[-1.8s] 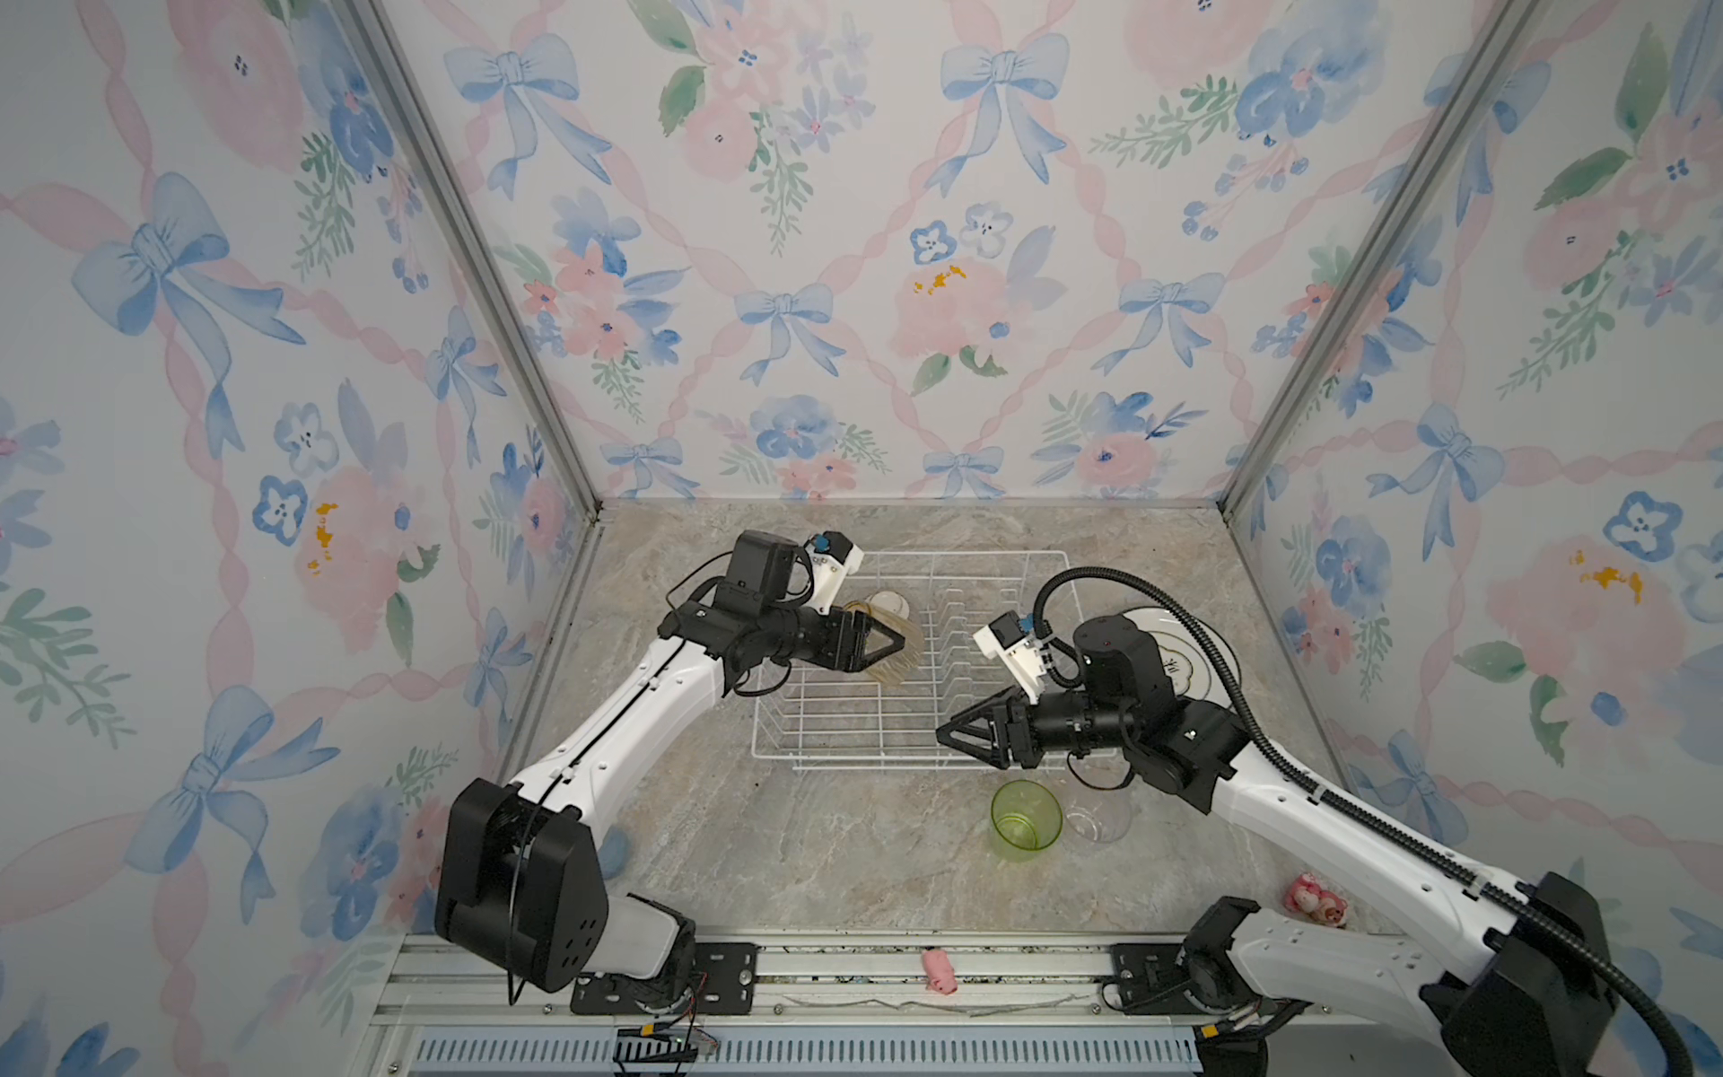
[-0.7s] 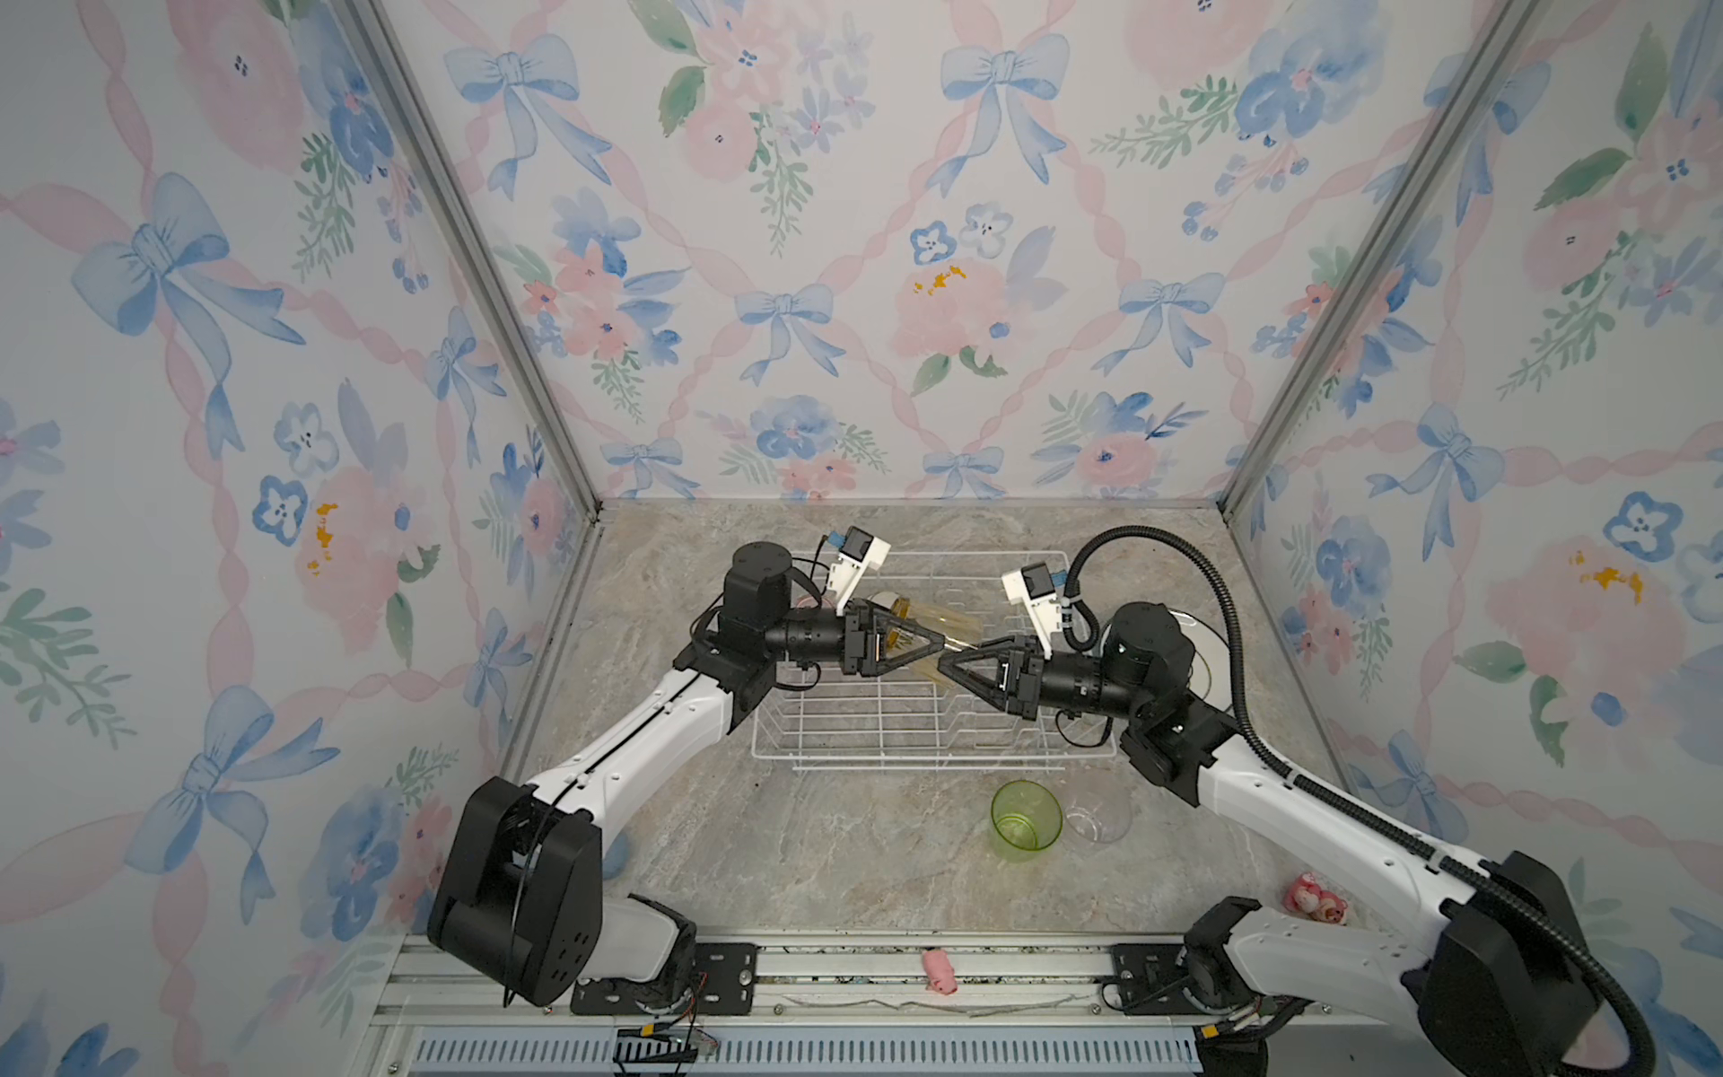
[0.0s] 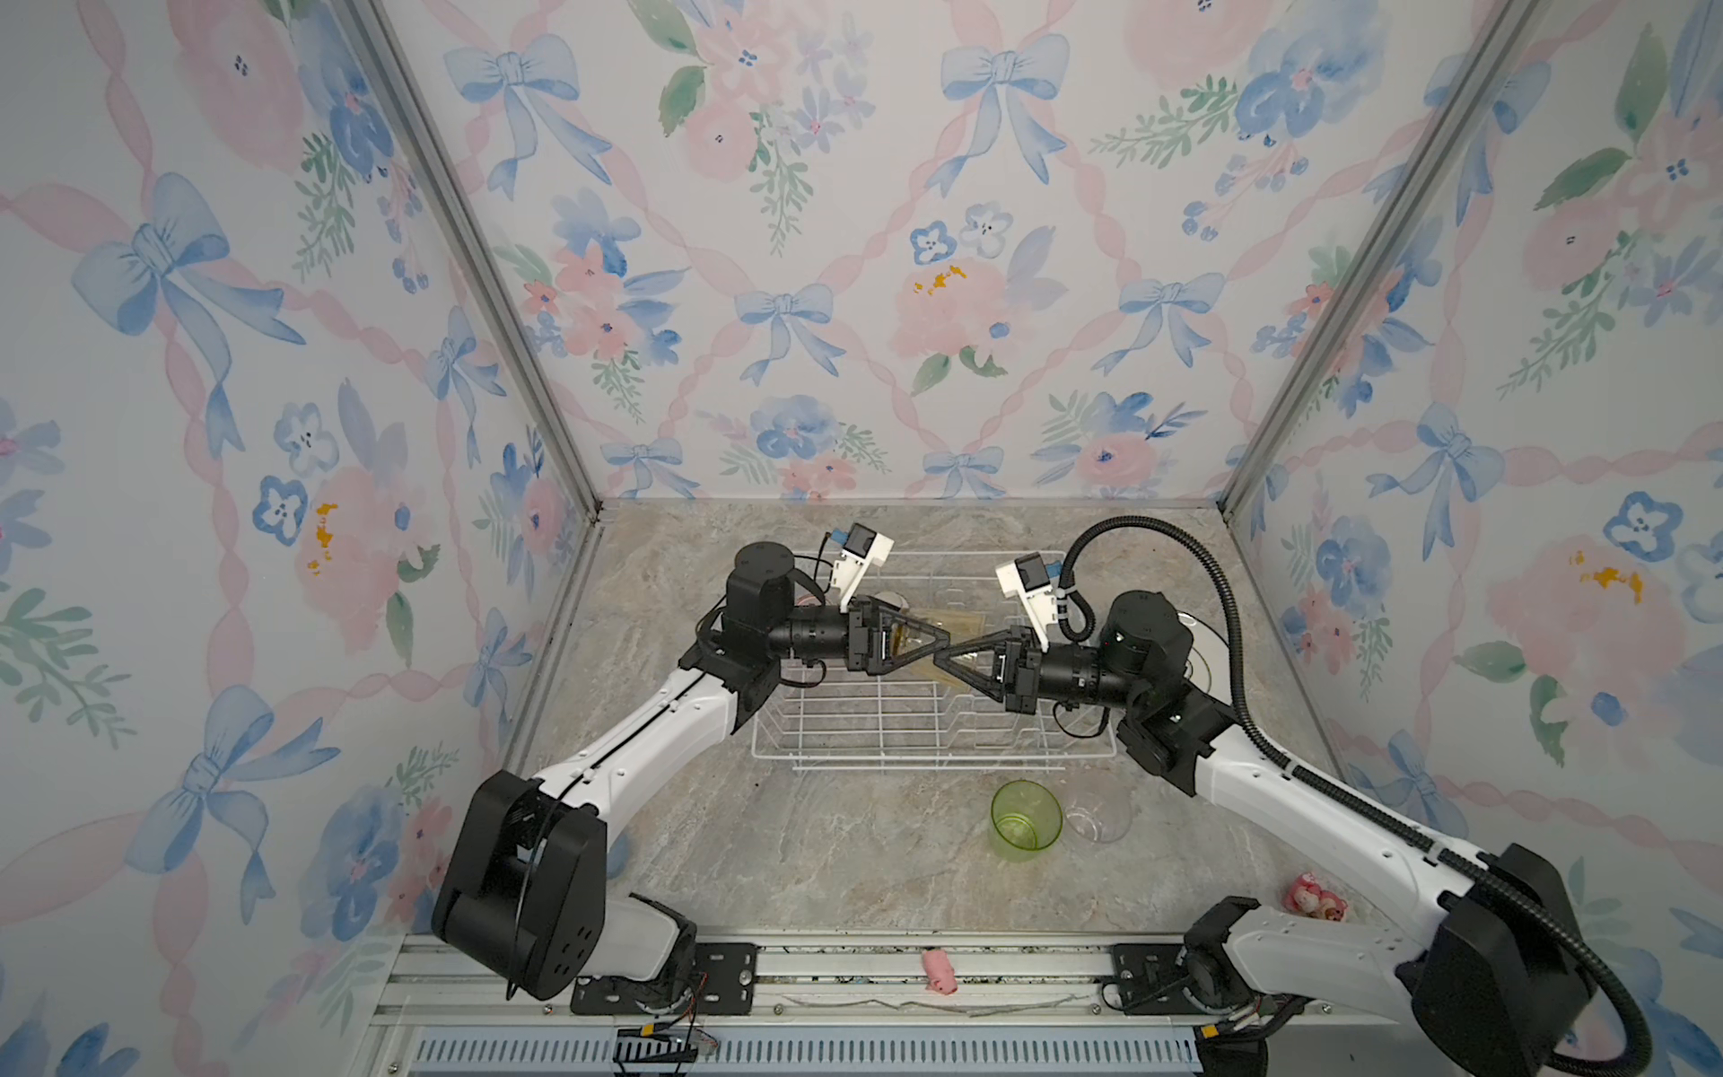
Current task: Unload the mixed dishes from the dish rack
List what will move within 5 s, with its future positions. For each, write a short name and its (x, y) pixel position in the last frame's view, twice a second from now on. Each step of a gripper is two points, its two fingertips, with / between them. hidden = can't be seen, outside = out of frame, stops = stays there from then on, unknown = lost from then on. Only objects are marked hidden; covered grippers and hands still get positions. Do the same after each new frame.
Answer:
yellow translucent cup: (940, 641) (921, 732) hidden hidden hidden (953, 805) stops
pink translucent cup: hidden hidden (829, 627) (829, 627) (829, 627) hidden hidden hidden (829, 638) (839, 621) (875, 607)
robot's left gripper: (929, 627)/(943, 639) (827, 583)/(874, 593) (788, 626)/(845, 637) (783, 635)/(841, 646) (787, 635)/(845, 646) (788, 625)/(846, 635) (789, 622)/(845, 633) (793, 621)/(840, 632) (796, 622)/(834, 630) (807, 604)/(842, 608) (858, 591)/(883, 597)
robot's right gripper: (937, 656)/(937, 655) (921, 759)/(922, 756) (943, 835)/(944, 832) (939, 846)/(940, 842) (935, 859)/(947, 828) (949, 818)/(973, 758) (970, 779)/(1001, 733) (968, 765)/(998, 724) (959, 744)/(988, 715) (936, 710)/(950, 696) (930, 666)/(935, 662)

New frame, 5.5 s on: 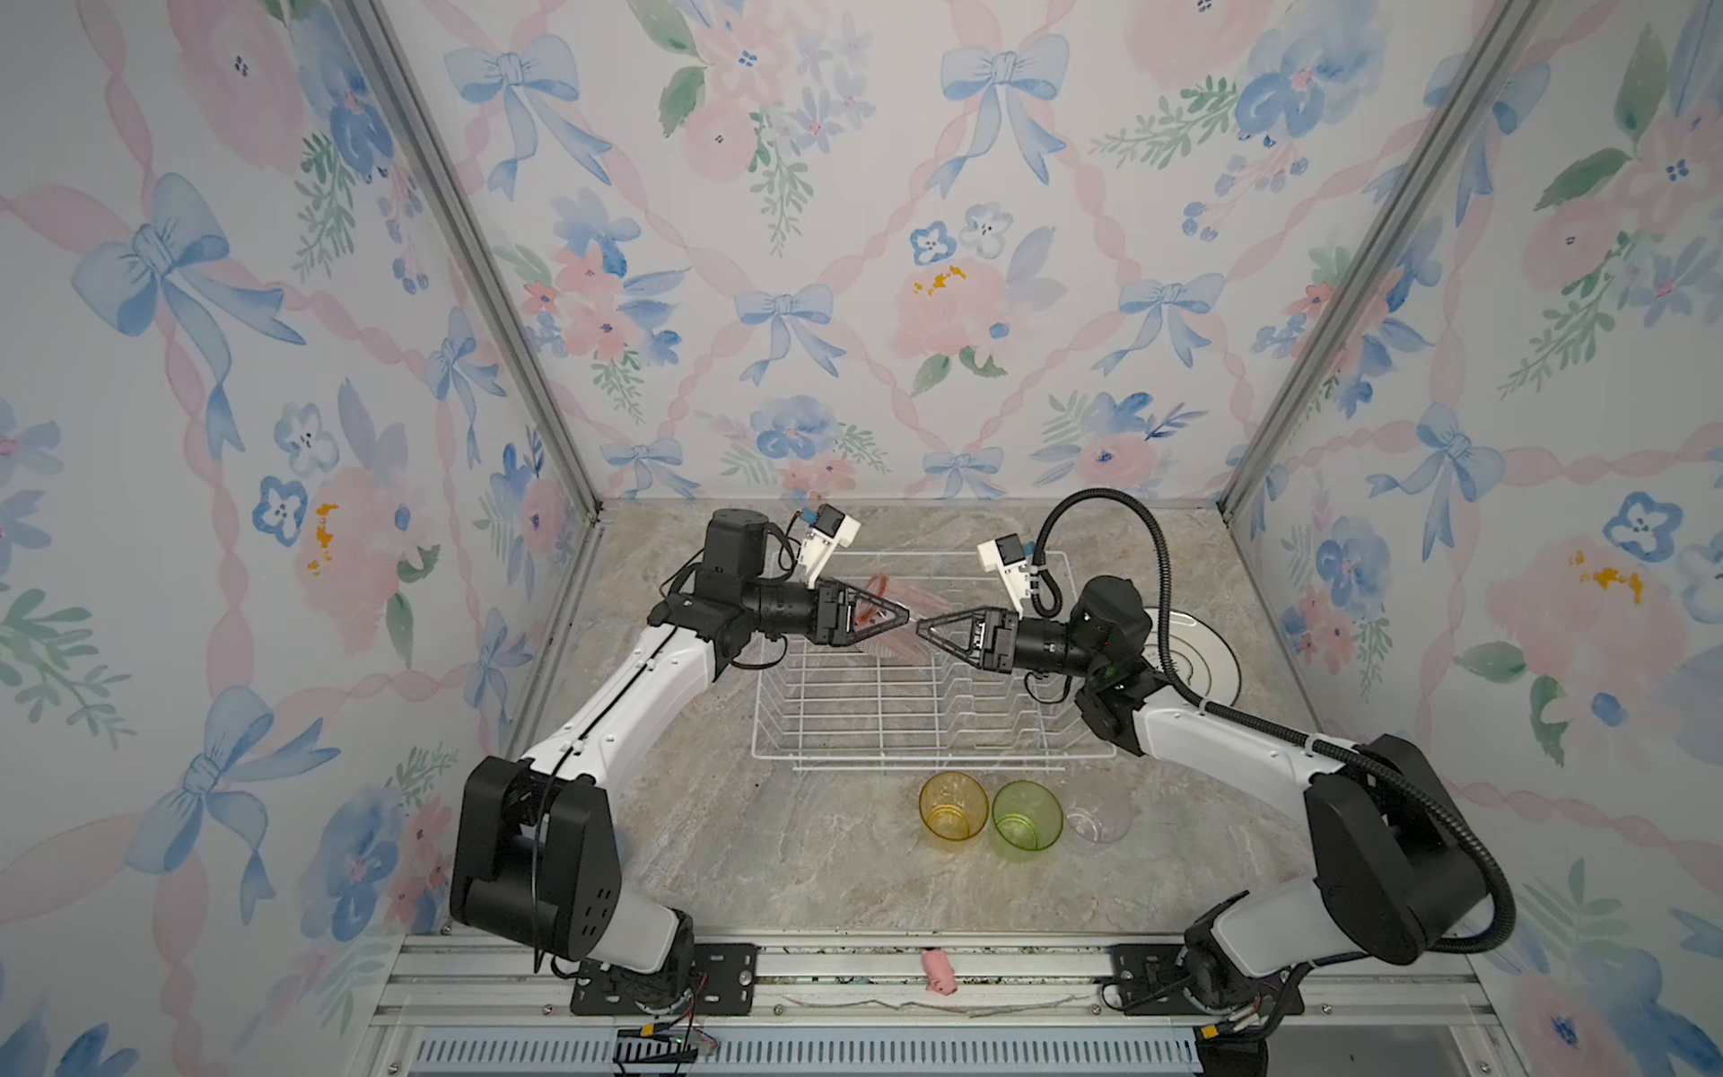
pink translucent cup: (891, 614) (902, 611) (892, 659) (868, 778) hidden hidden hidden (878, 810) stops
robot's left gripper: (886, 610)/(901, 615) (897, 605)/(909, 611) (852, 575)/(873, 585) (787, 594)/(833, 599) (738, 631)/(795, 632) (737, 633)/(798, 637) (741, 636)/(803, 641) (799, 628)/(853, 638) (856, 598)/(902, 611) stops
robot's right gripper: (920, 626)/(920, 625) (918, 610)/(917, 609) (920, 625)/(920, 625) (876, 800)/(877, 797) (874, 862)/(875, 858) (873, 857)/(873, 853) (869, 869)/(876, 826) (941, 692)/(973, 654) (1006, 651)/(1043, 634) stops

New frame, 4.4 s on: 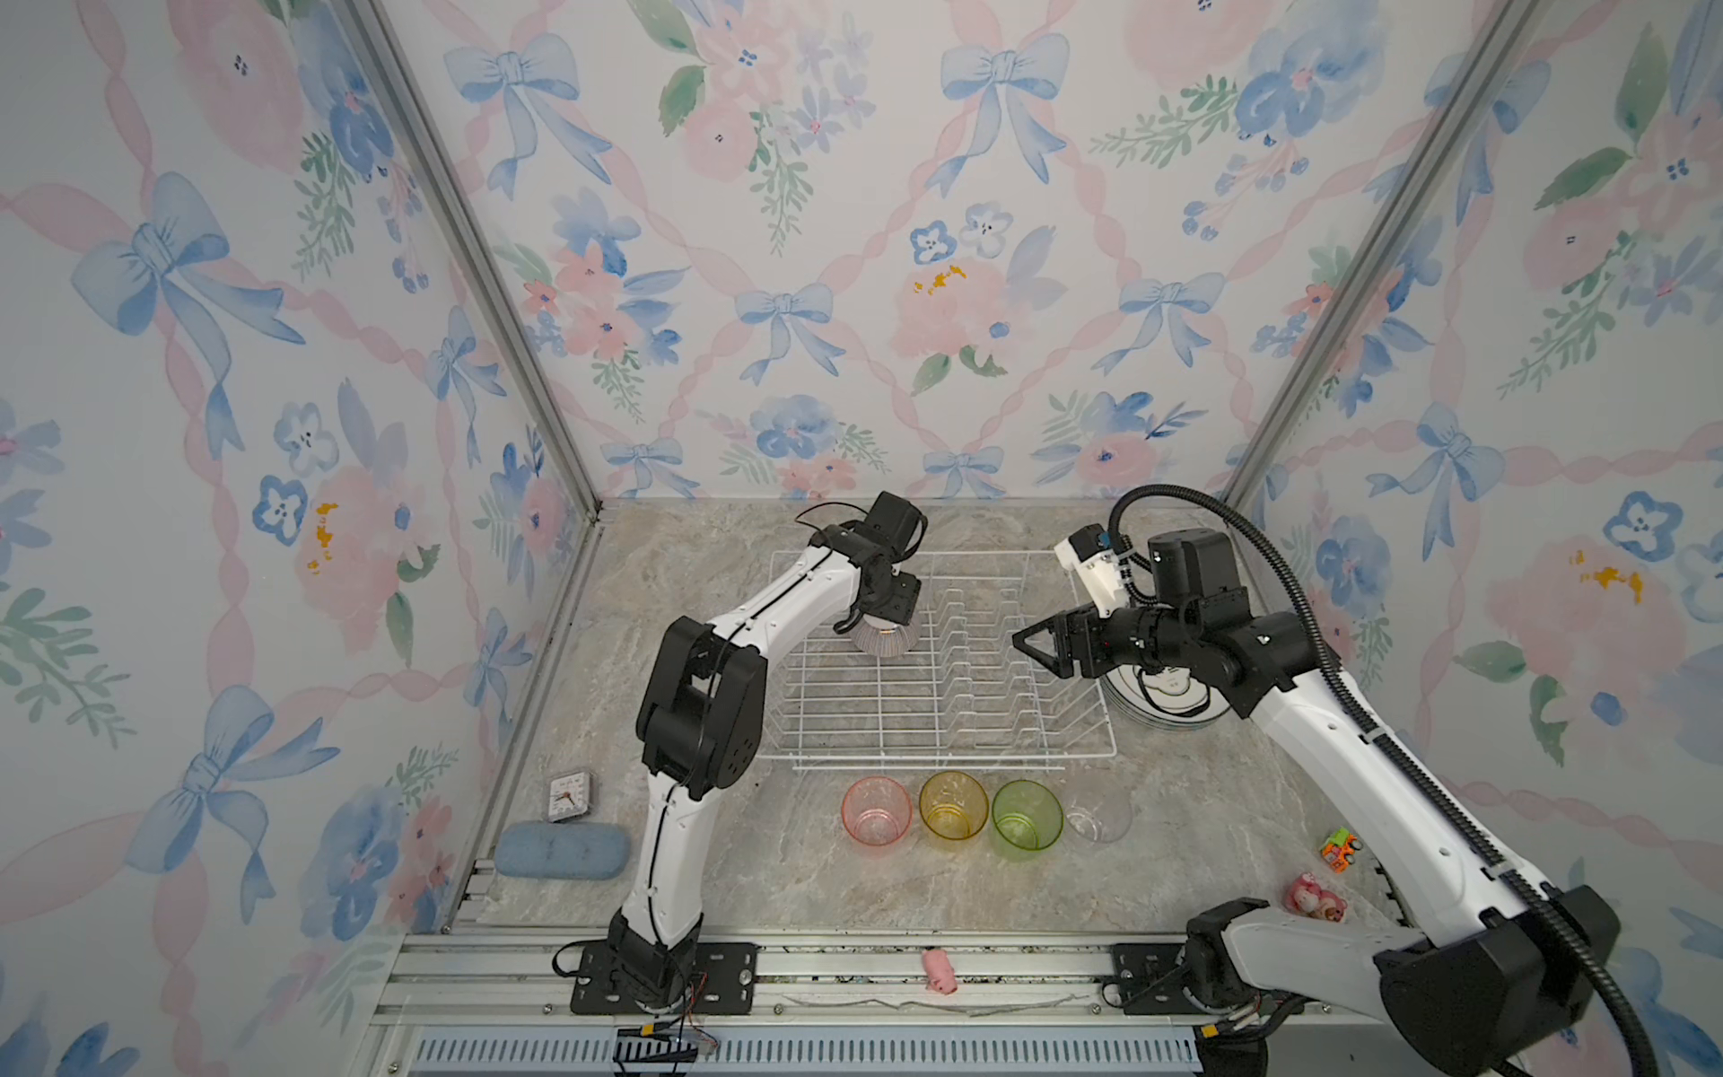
pale lilac bowl with white foot: (883, 622) (881, 626) (869, 634) (846, 665) (837, 695) (835, 697) (834, 696) (832, 691) stops
robot's left gripper: (861, 595)/(905, 607) (865, 597)/(899, 608) (864, 601)/(887, 609) (838, 637)/(861, 644) (822, 662)/(854, 672) (820, 670)/(849, 680) (820, 674)/(844, 682) (827, 667)/(849, 675) (809, 642)/(845, 655) stops
robot's right gripper: (1017, 639)/(1050, 627) (1013, 639)/(1045, 627) (1012, 641)/(1043, 630) (987, 649)/(1015, 641) (925, 681)/(953, 676) (912, 681)/(940, 677) (901, 672)/(928, 670) (881, 683)/(909, 684) stops

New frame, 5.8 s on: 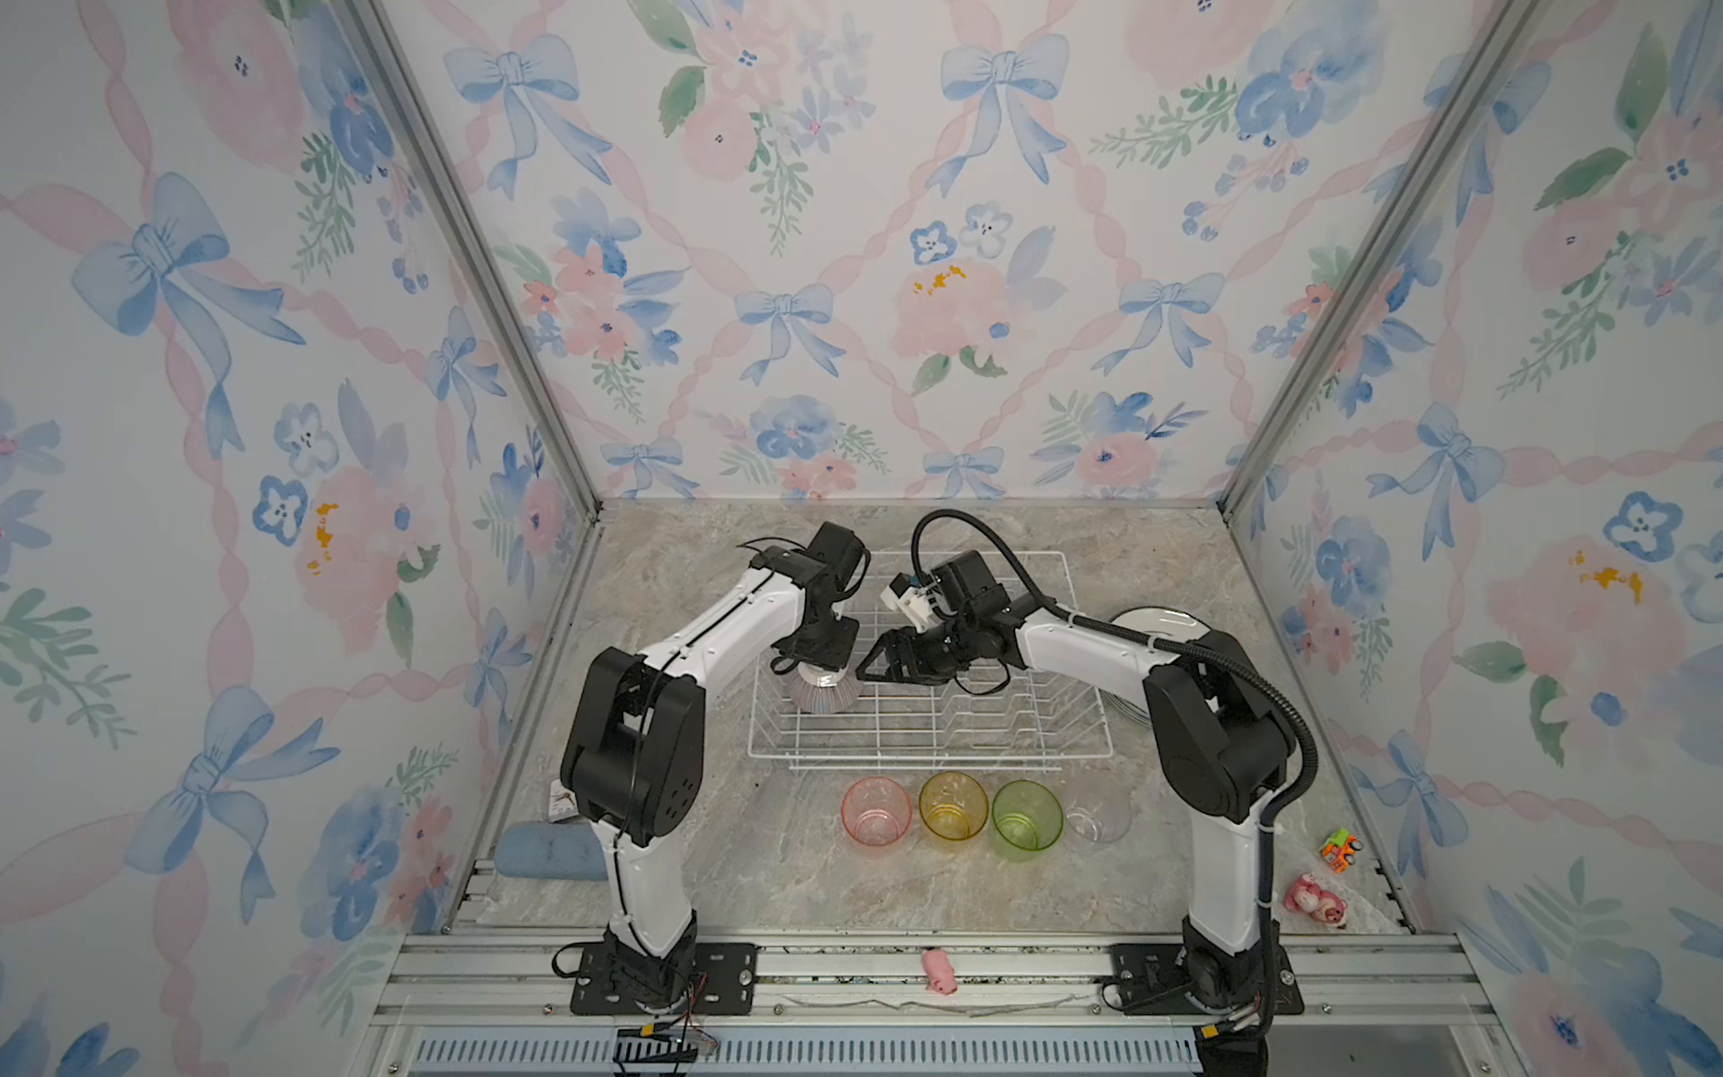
robot's left gripper: (811, 655)/(835, 662) (814, 657)/(838, 663) (816, 658)/(836, 662) (814, 657)/(833, 662) (811, 657)/(830, 661) (806, 653)/(825, 657) (793, 651)/(813, 655) (790, 653)/(809, 657) (786, 629)/(810, 633) (787, 611)/(815, 613) (780, 616)/(807, 616)
robot's right gripper: (857, 675)/(885, 677) (844, 687)/(872, 689) (834, 686)/(863, 690) (828, 680)/(855, 688) (830, 678)/(854, 687) (833, 676)/(857, 685) (829, 664)/(851, 674) (824, 643)/(842, 652) (826, 642)/(853, 639) (820, 645)/(855, 625) (819, 660)/(856, 633)

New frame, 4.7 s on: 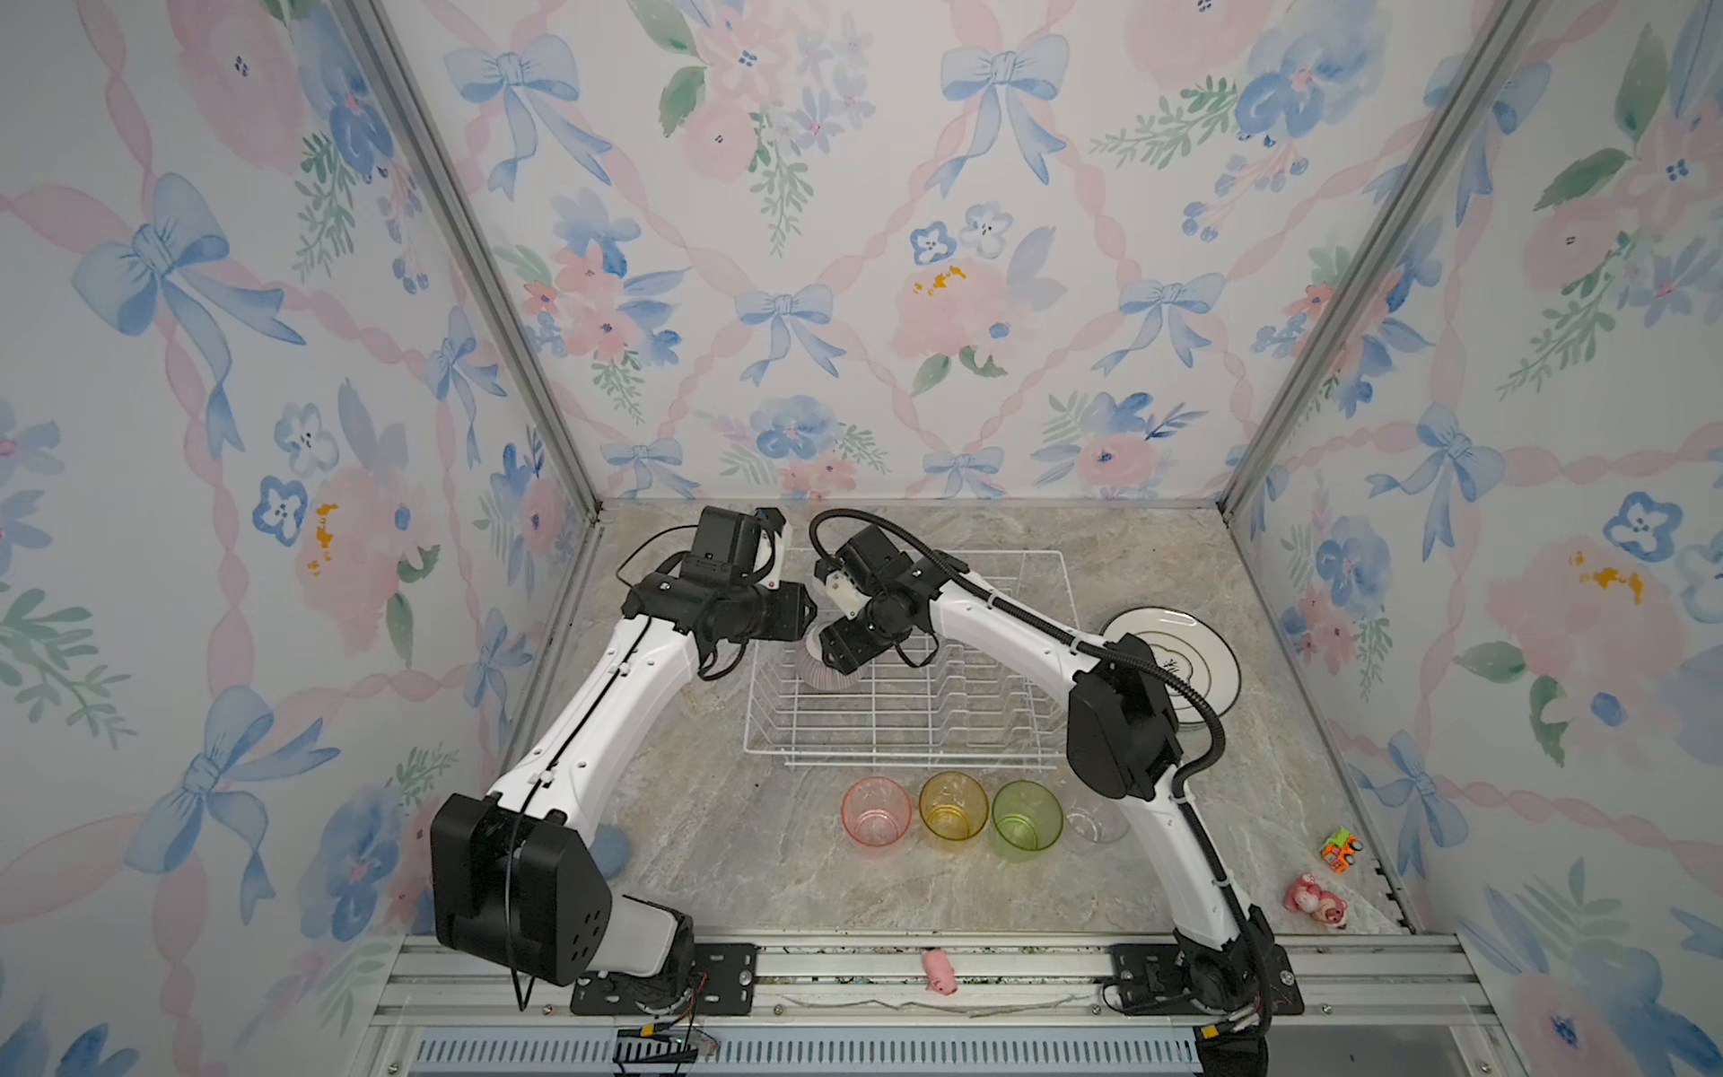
pale lilac bowl with white foot: (827, 657) (821, 657) (818, 657) (823, 657) (845, 670) (842, 682) (835, 687) (835, 689) (842, 687) (867, 690) (891, 692)
robot's left gripper: (784, 611)/(811, 612) (776, 620)/(803, 620) (768, 621)/(793, 621) (771, 624)/(796, 624) (778, 633)/(802, 633) (803, 650)/(821, 650) (795, 638)/(816, 638) (754, 618)/(778, 616) (754, 621)/(778, 618) (757, 626)/(780, 624) (797, 656)/(818, 655)
robot's right gripper: (825, 661)/(860, 639) (816, 659)/(852, 631) (809, 650)/(840, 626) (814, 644)/(834, 626) (838, 658)/(860, 640) (876, 647)/(890, 638) (842, 665)/(874, 637) (810, 685)/(844, 649) (819, 685)/(851, 651) (831, 674)/(851, 652) (880, 682)/(901, 661)

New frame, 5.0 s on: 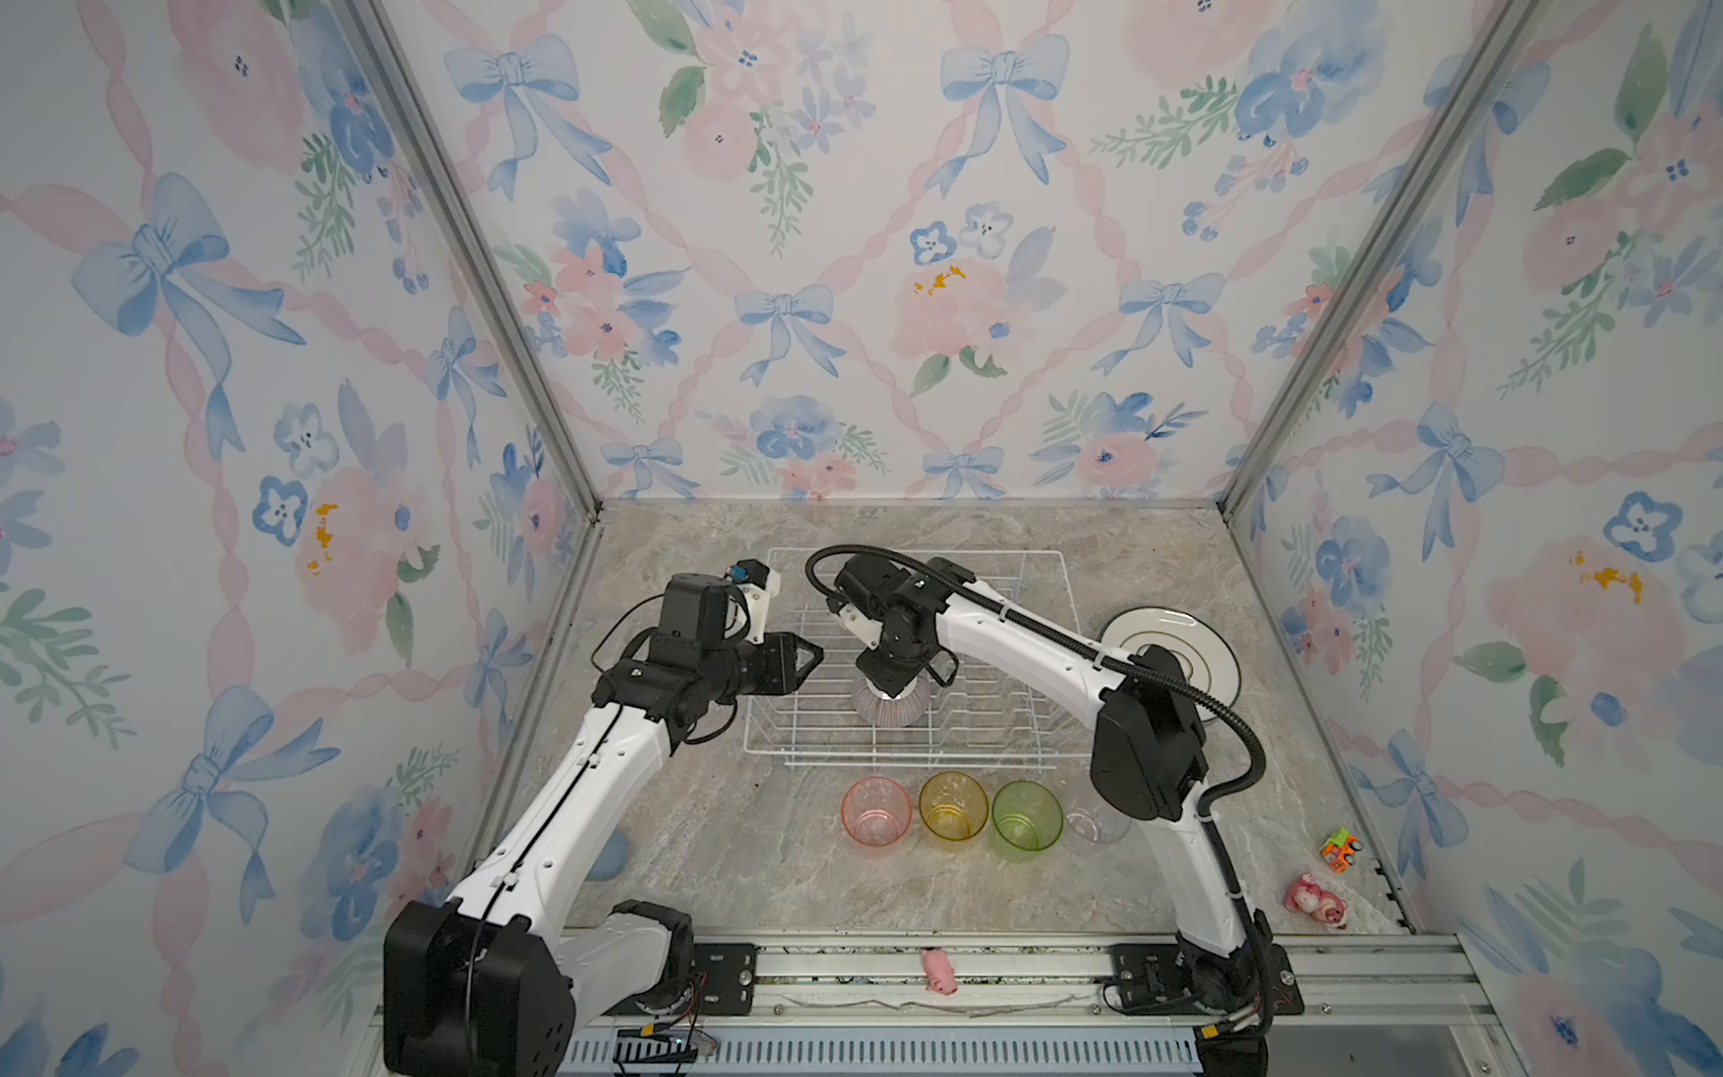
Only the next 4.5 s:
robot's left gripper: (797, 656)/(818, 655) (819, 692)/(839, 690) (844, 690)/(861, 687) (852, 691)/(867, 684) (855, 684)/(869, 677) (829, 659)/(847, 653) (823, 657)/(841, 651) (826, 667)/(845, 660) (844, 687)/(860, 680) (859, 668)/(873, 661)
robot's right gripper: (880, 682)/(901, 661) (896, 684)/(918, 665) (904, 674)/(927, 659) (912, 665)/(933, 654) (910, 672)/(941, 655) (857, 653)/(896, 626) (867, 654)/(896, 631) (878, 658)/(901, 640) (896, 663)/(920, 651) (903, 657)/(926, 648)

